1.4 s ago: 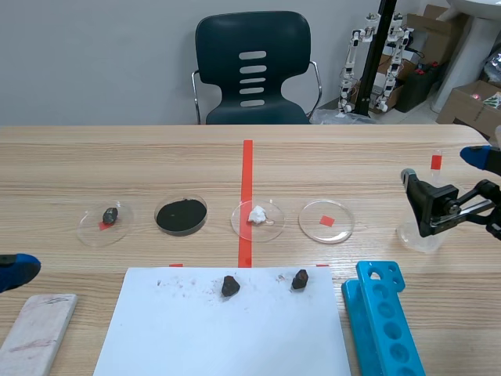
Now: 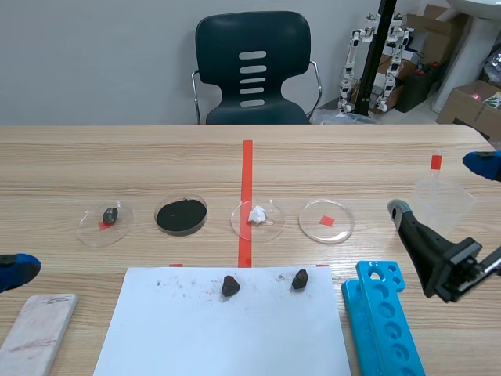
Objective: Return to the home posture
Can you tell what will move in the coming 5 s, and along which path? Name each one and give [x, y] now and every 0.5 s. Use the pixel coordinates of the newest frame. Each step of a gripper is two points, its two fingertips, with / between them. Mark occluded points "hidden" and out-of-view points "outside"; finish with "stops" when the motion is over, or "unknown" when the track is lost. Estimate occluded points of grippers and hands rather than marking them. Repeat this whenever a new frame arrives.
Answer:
robot's right gripper: [400, 207]/[470, 164] [382, 204]/[461, 141] [382, 212]/[459, 150] [382, 238]/[456, 175] [388, 247]/[479, 182] [384, 237]/[479, 179] [346, 244]/[444, 181] stops

